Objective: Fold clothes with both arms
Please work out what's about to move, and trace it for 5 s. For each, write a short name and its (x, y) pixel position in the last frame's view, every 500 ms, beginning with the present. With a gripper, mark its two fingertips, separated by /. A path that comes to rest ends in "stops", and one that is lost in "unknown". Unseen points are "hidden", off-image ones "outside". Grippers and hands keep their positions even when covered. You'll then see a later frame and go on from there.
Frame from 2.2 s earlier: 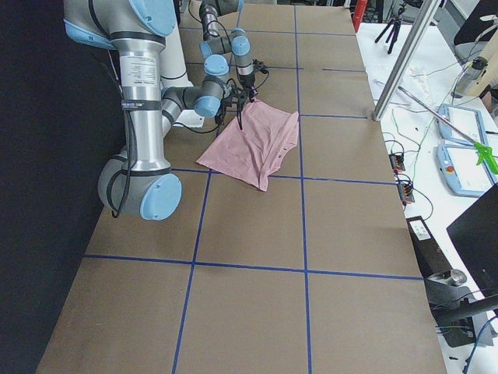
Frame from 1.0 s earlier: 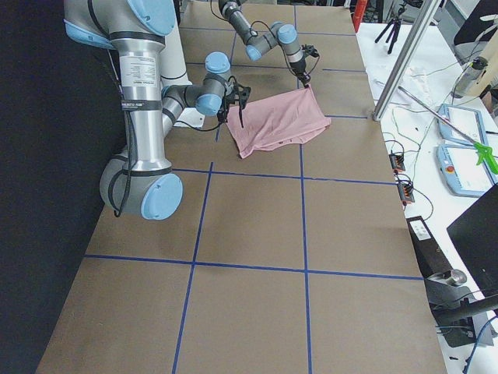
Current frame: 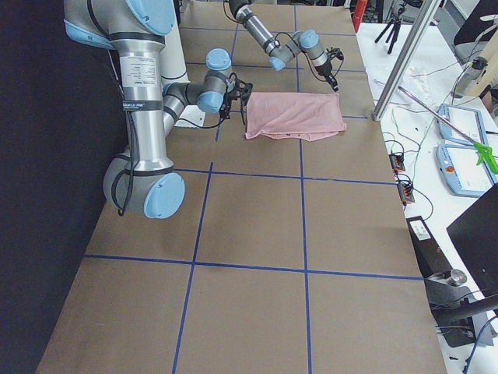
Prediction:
robot's left gripper: (335, 90)/(336, 91) (328, 85)/(333, 93) (305, 75)/(311, 82) (270, 81)/(279, 88) (252, 88)/(262, 96) (246, 89)/(256, 96) (243, 90)/(253, 97) (241, 90)/(251, 98) (243, 94)/(248, 97) (245, 93)/(245, 94) (245, 92)/(245, 92)
robot's right gripper: (235, 101)/(228, 118) (241, 105)/(234, 122) (246, 111)/(239, 128) (250, 114)/(244, 130) stops

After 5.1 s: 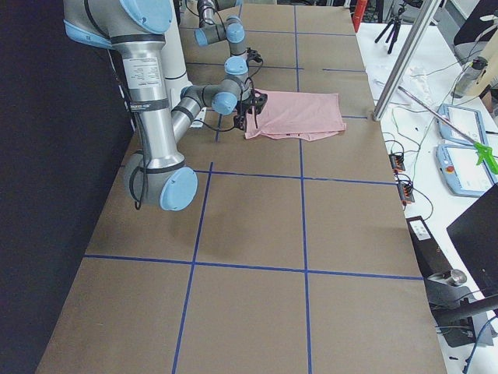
pink shirt: (295, 115) (295, 115) (295, 115) (295, 115) (295, 115) (295, 115) (295, 115) (293, 116) (285, 115) (277, 115) (275, 115)
robot's left gripper: (245, 92)/(245, 92) (245, 92)/(245, 92) (245, 92)/(245, 93) (245, 92)/(245, 93) (245, 92)/(245, 93) (245, 92)/(245, 93) (245, 92)/(245, 93) (244, 93)/(245, 93) (242, 91)/(242, 91) (224, 83)/(225, 83) (219, 81)/(219, 81)
robot's right gripper: (251, 113)/(243, 127) (256, 117)/(247, 129) (259, 117)/(250, 128) (259, 121)/(250, 132) (259, 123)/(250, 133) (258, 124)/(250, 134) (256, 127)/(252, 132) (254, 126)/(254, 127) (251, 119)/(251, 120) (232, 114)/(232, 114) (228, 110)/(228, 111)

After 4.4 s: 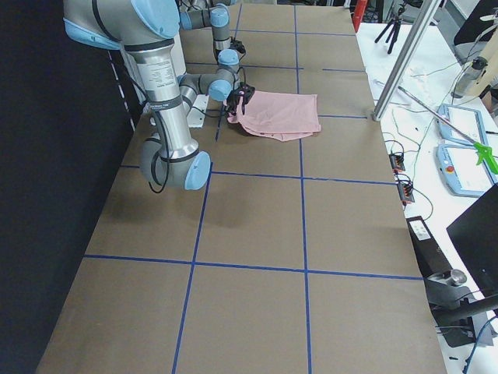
robot's left gripper: (227, 84)/(227, 84) (217, 81)/(217, 81) (240, 79)/(240, 79) (252, 80)/(252, 80) (286, 84)/(287, 84) (313, 76)/(320, 78) (313, 69)/(323, 72) (316, 38)/(323, 43) (315, 1)/(315, 10) outside outside
robot's right gripper: (234, 115)/(234, 115) (227, 111)/(226, 111) (243, 110)/(243, 110) (256, 111)/(255, 111) (286, 110)/(286, 111) (320, 118)/(315, 126) (334, 118)/(327, 131) (342, 134)/(340, 148) (321, 181)/(326, 203) (289, 220)/(296, 248) (279, 228)/(283, 256)

